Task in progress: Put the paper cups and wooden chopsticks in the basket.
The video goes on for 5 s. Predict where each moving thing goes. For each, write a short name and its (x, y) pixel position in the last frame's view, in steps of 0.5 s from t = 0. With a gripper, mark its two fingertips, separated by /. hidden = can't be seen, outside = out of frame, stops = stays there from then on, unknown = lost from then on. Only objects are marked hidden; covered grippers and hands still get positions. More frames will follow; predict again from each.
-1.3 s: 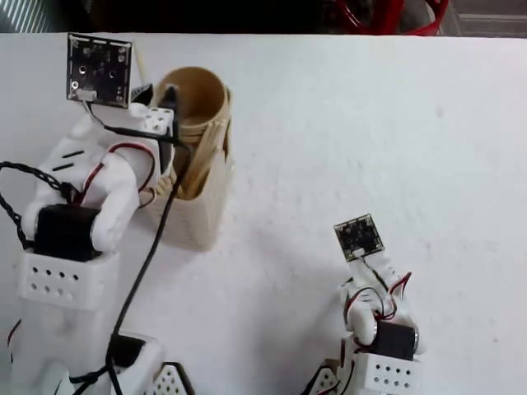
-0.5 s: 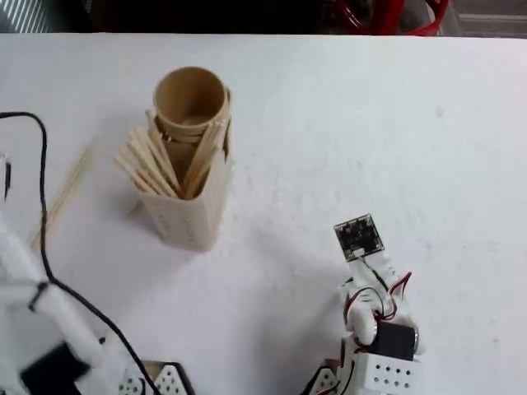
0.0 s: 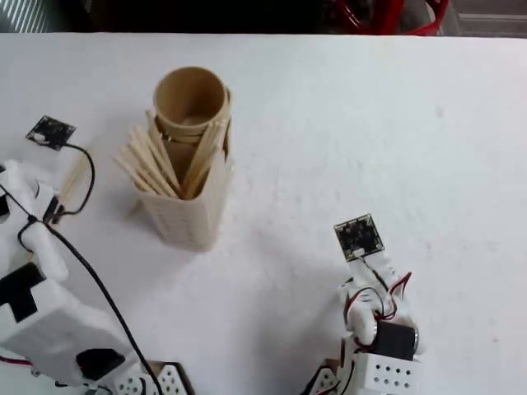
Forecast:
wooden chopstick: (59, 202) (59, 202) (59, 202) (59, 202) (55, 200) (33, 179) (31, 126) (90, 73) (175, 72) (192, 82) (191, 91)
wooden chopstick: (63, 202) (62, 203) (61, 203) (61, 203) (57, 206) (54, 210) stops
left gripper: (45, 189)/(63, 197) (50, 190)/(66, 197) (54, 190)/(69, 197) (59, 191)/(71, 196) (58, 189)/(63, 192) (34, 168)/(40, 170) (29, 130)/(41, 132) (90, 97)/(109, 99) (169, 75)/(184, 78) (184, 99)/(197, 103) (182, 102)/(195, 105)

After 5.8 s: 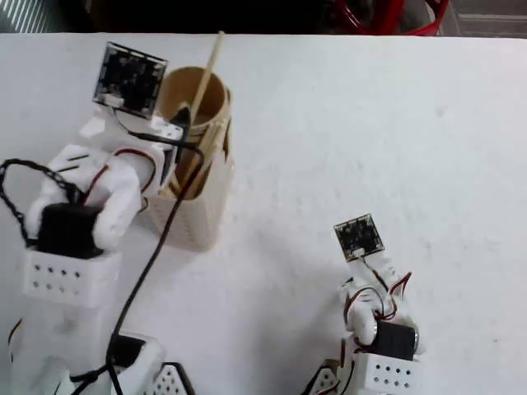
wooden chopstick: (194, 113) (214, 122) hidden hidden (206, 137) stops
wooden chopstick: (54, 210) (54, 210) (54, 210) (54, 210) (54, 210) hidden (54, 210) (54, 210) (54, 210) (52, 170) (50, 121)
left gripper: (165, 99)/(186, 105) (176, 86)/(204, 94) (214, 78)/(240, 88) (213, 65)/(237, 73) (193, 46)/(214, 52) (103, 51)/(128, 53) outside outside (51, 188)/(68, 196) (53, 167)/(68, 173) (55, 141)/(70, 145)

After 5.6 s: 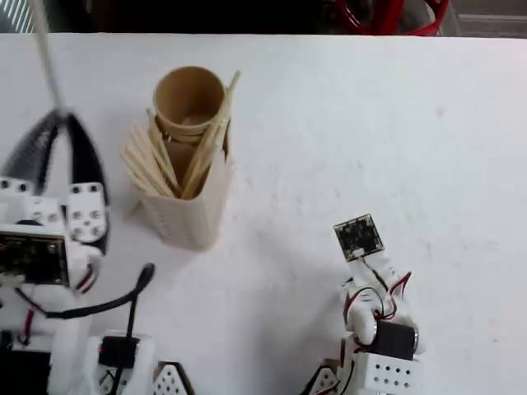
wooden chopstick: (209, 138) (209, 138) (209, 138) (209, 138) (209, 138) (214, 139) (216, 140) (209, 138) (208, 139) (208, 144) (209, 152)
wooden chopstick: (48, 62) (161, 64) (200, 122) (206, 136) (206, 136) (211, 137) (213, 137) (206, 136) (206, 137) (206, 143) (205, 152)
wooden chopstick: (161, 171) hidden (161, 171) (161, 171) (161, 171) (165, 170) (167, 170) (161, 171) (163, 171) (167, 170) (172, 167)
left gripper: (57, 110)/(71, 112) (157, 92)/(168, 93) (143, 82)/(166, 85) (121, 123)/(148, 131) (103, 177)/(130, 189) (128, 174)/(153, 189) (81, 151)/(112, 160) (16, 123)/(54, 126) (52, 144)/(111, 151) (80, 153)/(143, 161) (104, 154)/(159, 162)

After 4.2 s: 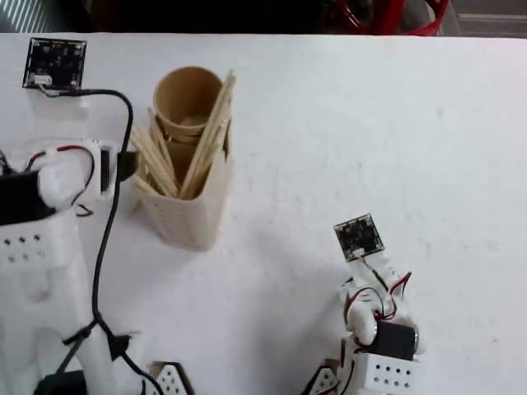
wooden chopstick: (207, 140) (208, 147) (209, 155) (212, 161) (223, 164) (235, 166) (221, 166) stops
wooden chopstick: (206, 137) (206, 146) (205, 155) (207, 162) (219, 163) (230, 165) (212, 166) stops
wooden chopstick: (167, 170) hidden hidden hidden hidden hidden (167, 170) (167, 170) (167, 170) (164, 171) (145, 178)
wooden chopstick: (163, 171) (169, 169) (175, 166) (182, 165) (194, 165) (207, 165) (196, 165) stops
beige plastic basket: (188, 174) (189, 174) (190, 174) (193, 174) (204, 174) (214, 173) (205, 173) stops
stack of brown paper cups: (191, 105) (193, 106) (195, 106) (199, 106) (211, 105) (223, 104) (210, 103) stops
left gripper: (66, 152)/(134, 160) (89, 153)/(150, 161) (113, 154)/(165, 162) (134, 155)/(180, 165) (147, 157)/(197, 173) (161, 158)/(214, 181) (57, 139)/(126, 148) (67, 164)/(106, 171) (119, 179)/(148, 195) (136, 181)/(156, 192) (131, 190)/(138, 194)

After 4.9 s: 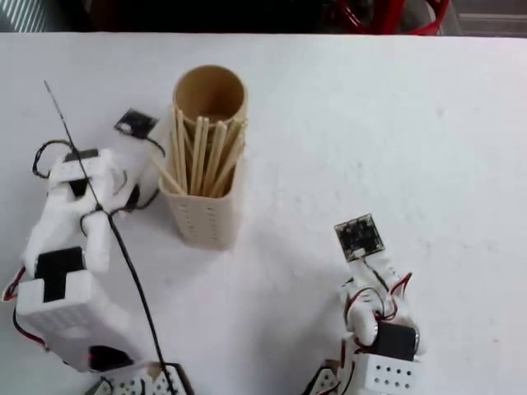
wooden chopstick: (152, 173) (121, 200) (103, 216) (103, 216) (103, 216) (95, 213) (88, 214) (83, 199) stops
left gripper: (137, 185)/(143, 189) (109, 207)/(117, 211) (101, 215)/(110, 219) (102, 205)/(122, 217) (100, 202)/(131, 222) (95, 203)/(114, 215) (90, 204)/(98, 209) (78, 188)/(86, 191) (71, 179)/(92, 188) (72, 179)/(98, 193) (80, 181)/(94, 190)

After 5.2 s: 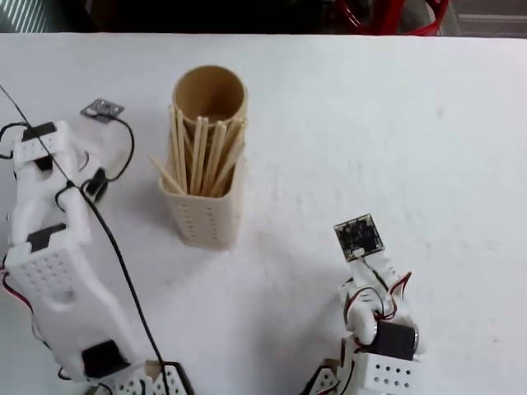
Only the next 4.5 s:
wooden chopstick: (82, 196) (49, 159) (100, 42) (186, 43) (212, 113) (204, 162) stops
left gripper: (83, 181)/(91, 185) (53, 141)/(61, 144) (95, 63)/(106, 65) (179, 22)/(193, 25) (201, 26)/(220, 34) (175, 42)/(198, 49) (101, 233)/(124, 241) (132, 225)/(152, 236) (151, 241)/(164, 248) (162, 251)/(170, 255)

